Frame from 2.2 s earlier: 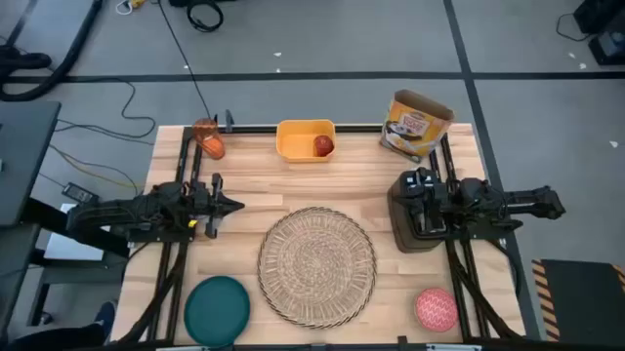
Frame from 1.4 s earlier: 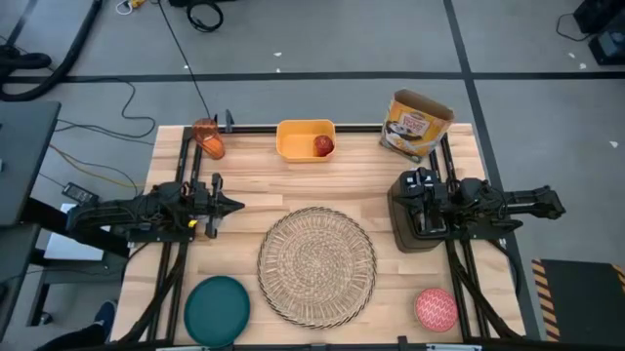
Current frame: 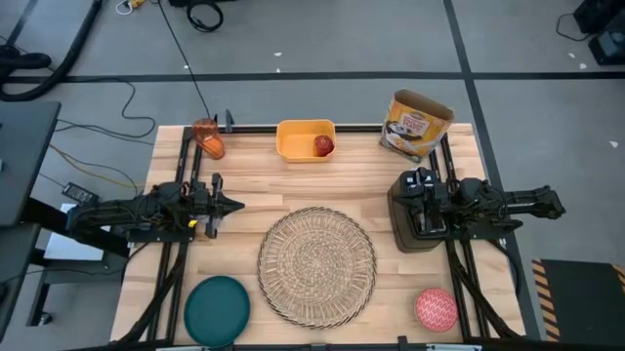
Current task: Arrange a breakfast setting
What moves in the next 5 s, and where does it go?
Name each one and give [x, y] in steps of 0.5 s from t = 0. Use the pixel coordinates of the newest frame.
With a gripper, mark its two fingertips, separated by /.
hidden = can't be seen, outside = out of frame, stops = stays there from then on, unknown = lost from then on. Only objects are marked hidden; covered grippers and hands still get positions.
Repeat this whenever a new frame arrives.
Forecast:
teal plate: [217, 311] [217, 311] [217, 311] [217, 311] [217, 311] [217, 311] [217, 311] [218, 312] [219, 311] [220, 300] [244, 277]
robot's left gripper: [245, 206]/[245, 206] [235, 201]/[235, 201] [239, 253]/[239, 253] [259, 286]/[259, 286] [257, 333]/[257, 333] [244, 308]/[250, 315] [246, 319]/[253, 327] [241, 324]/[249, 332] [237, 333]/[241, 338] [231, 324]/[231, 324] [245, 312]/[245, 312]
robot's right gripper: [392, 198]/[392, 197] [392, 198]/[392, 197] [392, 198]/[392, 197] [392, 198]/[392, 197] [392, 198]/[392, 197] [399, 191]/[399, 191] [420, 167]/[419, 166] [420, 157]/[419, 157] [417, 164]/[417, 163] [417, 174]/[417, 173] [400, 180]/[400, 180]

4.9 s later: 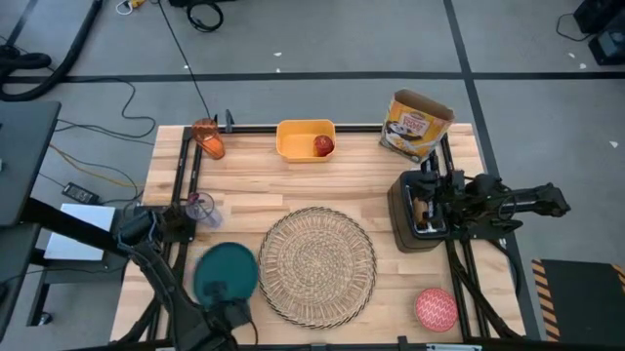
teal plate: [226, 276] [278, 285] [289, 295] [288, 302] [287, 305] [291, 299] [297, 284] [293, 273] [290, 262] [285, 257] [283, 256]
round woven placemat: [316, 267] [316, 267] [316, 267] [315, 266] [315, 266] [315, 259] [315, 245] [318, 237] [320, 229] stops
robot's left gripper: [231, 311]/[231, 311] [278, 317]/[278, 318] [275, 329]/[275, 329] [273, 332]/[272, 336] [272, 303]/[271, 309] [276, 279]/[276, 283] [275, 276]/[275, 279] [275, 265]/[275, 269] [279, 259]/[279, 262] [275, 263]/[276, 267] [280, 272]/[280, 276]
robot's right gripper: [404, 178]/[404, 177] [383, 197]/[383, 196] [364, 217]/[364, 216] [348, 236]/[348, 235] [329, 260]/[329, 260] [320, 247]/[320, 246] [318, 220]/[318, 220] [345, 223]/[346, 223] [350, 257]/[350, 257] [338, 262]/[338, 261] [359, 278]/[359, 277]

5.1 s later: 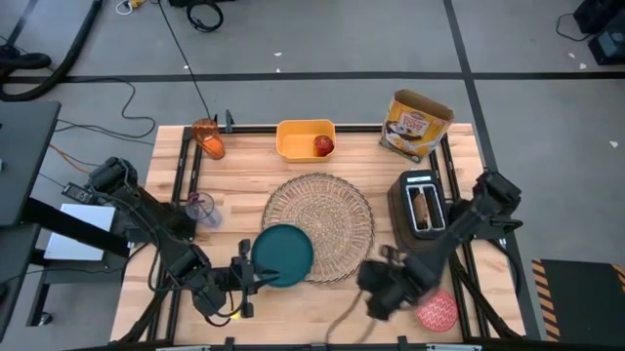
pink patterned bowl: [436, 309] [436, 309] [436, 309] [434, 305] [405, 287] [350, 250] [326, 222] [320, 219] stops
robot's left gripper: [279, 274]/[280, 278] [280, 277]/[280, 281] [280, 281]/[280, 285] [277, 287]/[277, 291] [270, 297]/[269, 301] [263, 284]/[262, 288] [265, 267]/[264, 271] [256, 254]/[256, 258] [263, 239]/[263, 243] [263, 235]/[263, 244] [258, 245]/[258, 255]
robot's right gripper: [372, 287]/[372, 287] [416, 326]/[422, 318] [410, 324]/[419, 317] [416, 313]/[418, 312] [392, 312]/[392, 311] [345, 266]/[345, 265] [332, 238]/[332, 237] [330, 230]/[329, 229] [329, 237]/[326, 232] [351, 241]/[348, 228] [343, 270]/[340, 258]

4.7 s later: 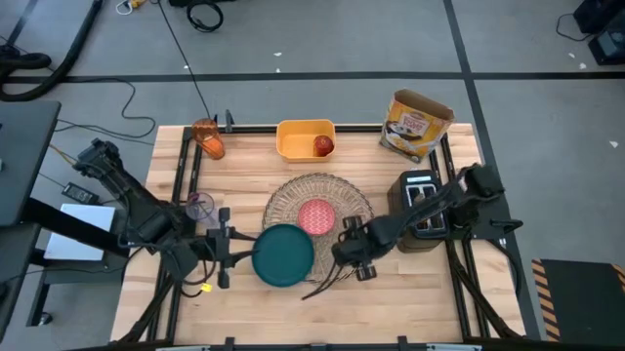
teal plate: [282, 255] [277, 249] stops
robot's left gripper: [261, 241]/[261, 250] [257, 246]/[257, 255] [257, 245]/[256, 254] [254, 246]/[253, 255] [253, 248]/[252, 257] [251, 243]/[251, 253] [216, 206]/[218, 213] [203, 185]/[207, 191] [192, 186]/[196, 193] [192, 193]/[195, 198] [195, 195]/[195, 196]
robot's right gripper: [351, 258]/[348, 246] [335, 275]/[332, 264] [326, 252]/[322, 239] [323, 243]/[321, 235] [325, 230]/[325, 229] [324, 234]/[323, 231] [323, 230]/[321, 217] [326, 239]/[324, 225] [327, 242]/[326, 227] [324, 237]/[324, 223] [324, 235]/[324, 221]

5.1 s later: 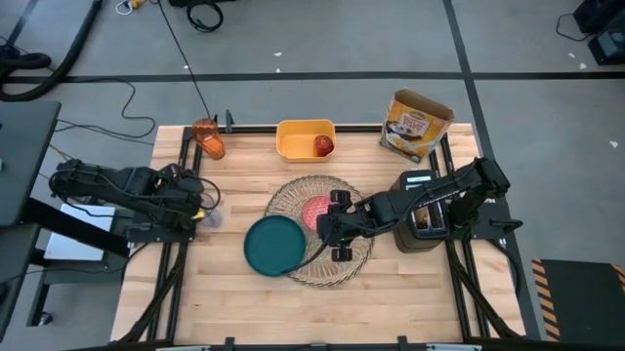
iridescent metal spoon: [201, 207] [201, 207] [200, 204] [200, 188] [214, 177] [245, 186] [277, 195] [284, 197] [286, 199] [321, 214] hidden
robot's left gripper: [195, 195]/[196, 196] [196, 196]/[196, 197] [195, 193]/[195, 193] [191, 175]/[191, 176] [192, 164]/[192, 165] [250, 178]/[250, 179] [263, 185]/[264, 185] [267, 186]/[267, 186] [263, 182]/[267, 187] [239, 166]/[243, 180] [244, 178]/[247, 192]
robot's right gripper: [324, 235]/[324, 220] [322, 230]/[323, 216] [316, 224]/[317, 209] [308, 223]/[309, 208] [296, 226]/[298, 211] [282, 224]/[287, 211] [280, 199]/[284, 190] [280, 189]/[281, 188] [282, 191]/[282, 191] [335, 220]/[336, 220] [367, 236]/[367, 236]

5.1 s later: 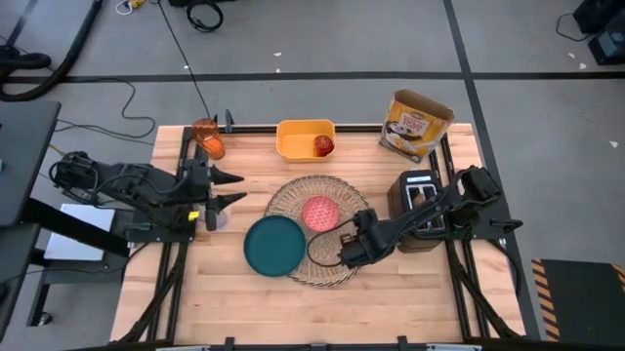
robot's left gripper: [245, 179]/[247, 194] [244, 183]/[246, 197] [244, 186]/[246, 200] [244, 186]/[246, 200] [245, 185]/[247, 199] [255, 191]/[257, 206] stops
robot's right gripper: [366, 234]/[367, 234] [357, 237]/[358, 237] [355, 237]/[358, 237] [360, 231]/[363, 230] [388, 204]/[396, 200] [407, 191]/[418, 186] [421, 206]/[432, 203] [416, 210]/[423, 208] [415, 207]/[417, 206] [426, 199]/[427, 198] [428, 189]/[429, 188]

